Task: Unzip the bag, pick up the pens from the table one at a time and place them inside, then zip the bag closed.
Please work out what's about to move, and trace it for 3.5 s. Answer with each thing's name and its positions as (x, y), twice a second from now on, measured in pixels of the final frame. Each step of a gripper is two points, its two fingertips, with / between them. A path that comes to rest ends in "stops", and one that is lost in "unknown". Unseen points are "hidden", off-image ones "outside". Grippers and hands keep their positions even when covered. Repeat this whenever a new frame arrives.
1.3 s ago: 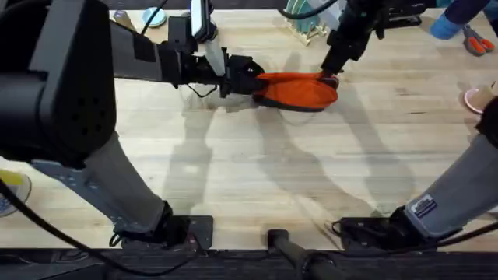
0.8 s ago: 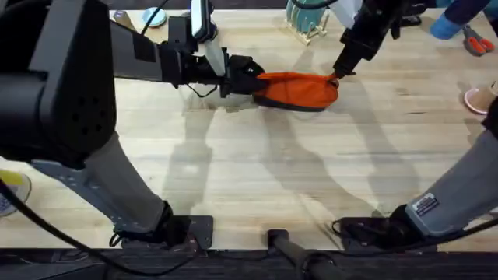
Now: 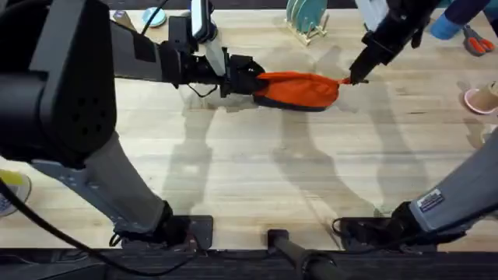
robot's left gripper: (268, 78)/(268, 78) (268, 77)/(268, 77) (268, 77)/(268, 77) (268, 77)/(268, 77) (264, 61)/(269, 91) (251, 44)/(264, 71) (222, 33)/(250, 55) (203, 47)/(237, 70)
robot's right gripper: (355, 81)/(355, 81) (354, 101)/(354, 101) (359, 104)/(360, 104) (353, 76)/(376, 65) (331, 49)/(355, 30) (329, 40)/(355, 22) (361, 21)/(401, 0) (410, 26)/outside

